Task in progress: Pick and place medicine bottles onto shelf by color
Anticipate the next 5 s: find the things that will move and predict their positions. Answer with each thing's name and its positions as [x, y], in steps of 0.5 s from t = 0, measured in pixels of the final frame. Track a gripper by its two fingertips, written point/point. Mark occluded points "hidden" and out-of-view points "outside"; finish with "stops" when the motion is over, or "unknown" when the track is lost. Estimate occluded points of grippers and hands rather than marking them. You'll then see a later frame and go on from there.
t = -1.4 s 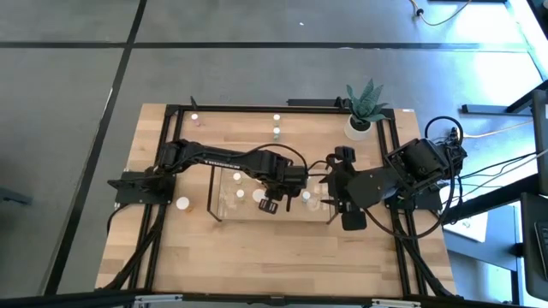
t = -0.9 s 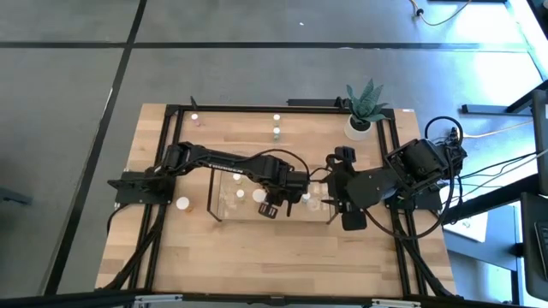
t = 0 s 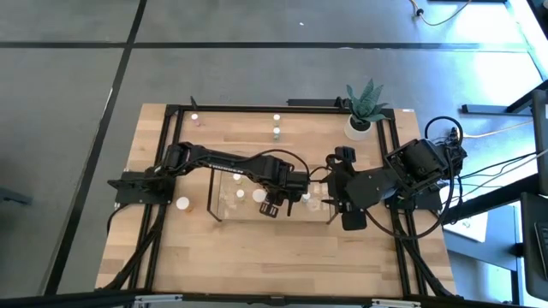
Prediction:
robot's left gripper: [282, 191]/[280, 198] [283, 191]/[280, 199] [274, 191]/[272, 200] [231, 192]/[232, 202] [211, 216]/[214, 226] [178, 215]/[180, 224] [173, 213]/[175, 222] [180, 214]/[181, 223] [179, 204]/[182, 212] stops
robot's right gripper: [323, 201]/[321, 184] [322, 202]/[321, 184] [323, 202]/[321, 184] [323, 202]/[320, 184] [324, 204]/[321, 186] [326, 210]/[323, 193] [319, 216]/[313, 199] [299, 221]/[293, 204] stops

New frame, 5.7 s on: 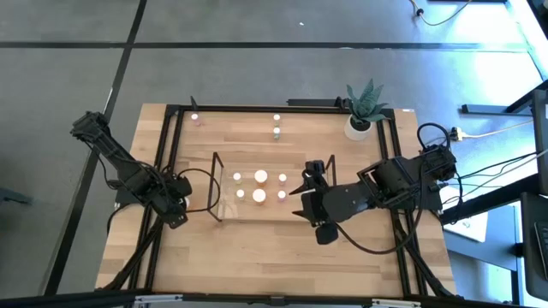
robot's left gripper: [181, 202]/[184, 210] [181, 203]/[184, 210] [181, 202]/[184, 210] [180, 197]/[187, 212] [181, 194]/[190, 209] [184, 200]/[193, 214] [182, 204]/[190, 219] [183, 205]/[190, 218] [184, 208]/[188, 216] [181, 217]/[186, 226] [181, 236]/[187, 244]

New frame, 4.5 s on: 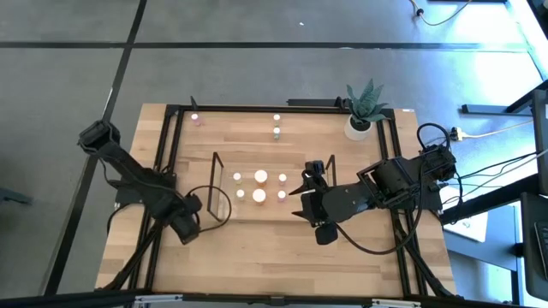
robot's left gripper: [181, 217]/[186, 226] [181, 236]/[187, 244] [195, 235]/[200, 244] [216, 228]/[219, 239] [244, 215]/[246, 226] [254, 211]/[255, 222] [256, 207]/[257, 218] [257, 208]/[258, 219] [257, 207]/[258, 217] [256, 206]/[257, 219] [257, 201]/[259, 219]
robot's right gripper: [293, 213]/[290, 195] [293, 213]/[290, 195] [297, 224]/[292, 206] [310, 240]/[302, 223] [311, 240]/[304, 223] [313, 238]/[306, 221] [310, 234]/[304, 217] stops

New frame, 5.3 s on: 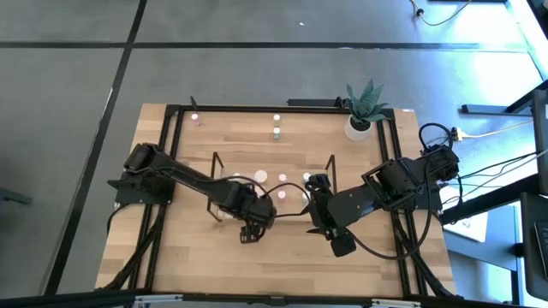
robot's left gripper: [254, 208]/[256, 226] [253, 217]/[251, 238] [257, 228]/[253, 247] [259, 223]/[255, 242] [242, 206]/[243, 226] [228, 179]/[234, 198] [218, 163]/[227, 181] [211, 152]/[221, 169] [210, 149]/[221, 165] [206, 147]/[216, 163] [204, 145]/[214, 162]
robot's right gripper: [308, 232]/[302, 215] [308, 232]/[302, 215] [308, 232]/[302, 215] [308, 232]/[302, 215] [308, 232]/[302, 215] [305, 235]/[300, 217] [285, 181]/[289, 166] [281, 122]/[290, 113] [273, 131]/[282, 124] [265, 135]/[274, 129] [270, 132]/[279, 126]

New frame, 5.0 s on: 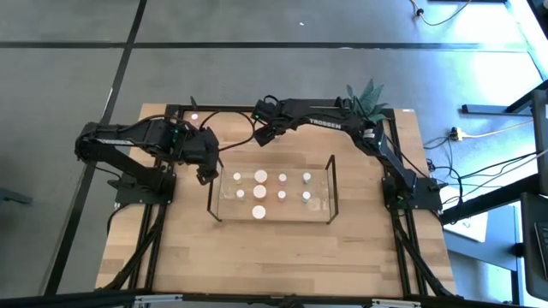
robot's right gripper: [270, 132]/[279, 126] [272, 134]/[281, 129] [271, 136]/[280, 131] [272, 134]/[281, 129] [270, 132]/[279, 128] [269, 133]/[279, 129] [271, 133]/[278, 129] [272, 132]/[277, 129] [268, 136]/[272, 132] [272, 138]/[276, 133] [292, 159]/[293, 151]

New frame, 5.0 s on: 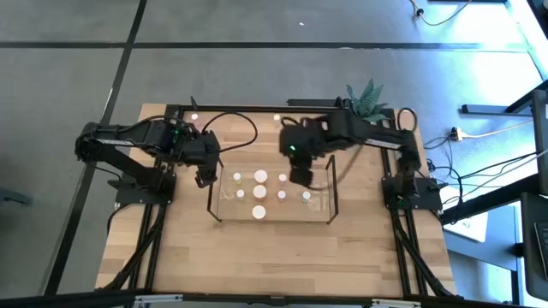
robot's left gripper: [207, 148]/[214, 166] [213, 157]/[219, 176] [213, 163]/[218, 182] [214, 163]/[219, 182] [217, 163]/[222, 183] stops
robot's right gripper: [292, 159]/[293, 151] [302, 198]/[302, 189] [305, 217]/[305, 209] [306, 215]/[306, 208] [311, 197]/[312, 189] [306, 211]/[306, 204] [301, 217]/[301, 210] [304, 217]/[303, 210] stops

